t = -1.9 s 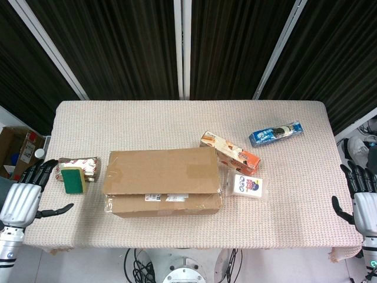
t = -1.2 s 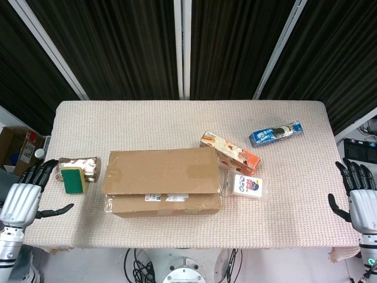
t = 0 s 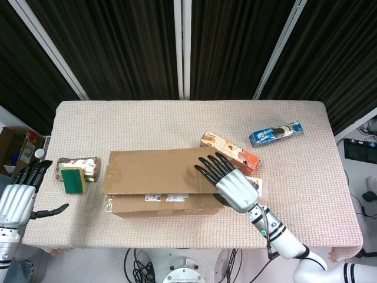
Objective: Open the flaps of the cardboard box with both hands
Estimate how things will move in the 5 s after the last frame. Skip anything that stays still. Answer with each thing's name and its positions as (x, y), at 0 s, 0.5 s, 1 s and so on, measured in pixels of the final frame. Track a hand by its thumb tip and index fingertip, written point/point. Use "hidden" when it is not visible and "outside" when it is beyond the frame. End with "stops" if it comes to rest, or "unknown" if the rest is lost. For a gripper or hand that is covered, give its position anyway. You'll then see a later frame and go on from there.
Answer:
cardboard box: (163, 182) (163, 181) (163, 175) (161, 165) (164, 172) (165, 175) (165, 175) (165, 175) (165, 175) (165, 175) (165, 178)
left robot hand: (68, 205)/(52, 162) (64, 204)/(45, 161) (57, 203)/(36, 160) (55, 202)/(33, 159) (73, 185)/(60, 141) (115, 176)/(114, 136) (150, 182)/(157, 149) (148, 183)/(151, 150) (151, 186)/(156, 149) (151, 192)/(158, 153) (149, 207)/(160, 171)
right robot hand: (213, 194)/(195, 166) (201, 180)/(178, 148) (187, 137)/(168, 105) (184, 122)/(168, 92) (228, 116)/(220, 86) (304, 130)/(313, 96) (330, 137)/(348, 101) (329, 138)/(346, 102) (328, 137)/(346, 102) (326, 138)/(343, 102) (321, 139)/(338, 104)

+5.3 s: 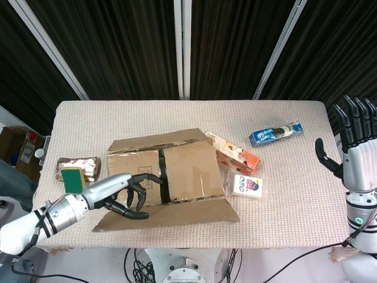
cardboard box: (166, 180) (166, 179) (166, 179) (166, 179) (166, 179) (166, 179) (161, 183) (157, 183) (157, 183) (156, 183) (151, 183)
left robot hand: (148, 216)/(162, 182) (133, 205)/(148, 174) (145, 197)/(155, 162) (158, 195)/(167, 164) (161, 198)/(172, 170) (162, 203)/(173, 175) (154, 199)/(164, 175) (147, 192)/(155, 174) (135, 187)/(145, 158) (107, 183)/(115, 152) (72, 186)/(74, 148)
right robot hand: (319, 139)/(335, 105) (316, 140)/(328, 106) (315, 141)/(326, 107) (320, 141)/(333, 106) (323, 140)/(338, 105) (324, 139)/(339, 105) (323, 139)/(339, 105) (321, 140)/(336, 106) (319, 139)/(334, 105) (309, 139)/(321, 104) (299, 141)/(307, 106)

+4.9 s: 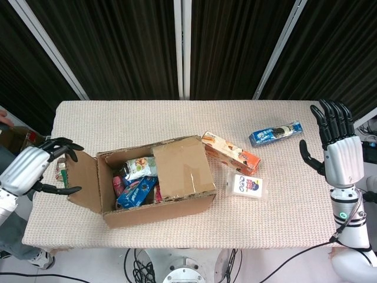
cardboard box: (152, 183) (147, 184) (153, 183) (153, 183) (153, 183) (153, 183) (158, 182) (160, 181) (162, 180) stops
left robot hand: (81, 188)/(84, 149) (37, 178)/(37, 143) (21, 184)/(6, 150) (21, 191)/(3, 158) (22, 194)/(4, 160) (22, 195)/(5, 161) (26, 194)/(11, 159) (36, 192)/(23, 157) (44, 191)/(32, 156) (47, 192)/(37, 157) (47, 193)/(37, 157)
right robot hand: (303, 140)/(312, 106) (285, 143)/(287, 110) (222, 162)/(207, 139) (169, 182)/(149, 170) (160, 186)/(141, 176) (164, 184)/(148, 173) (173, 175)/(158, 162) (195, 162)/(177, 144) (219, 150)/(201, 134) (251, 147)/(235, 133) (295, 146)/(279, 117)

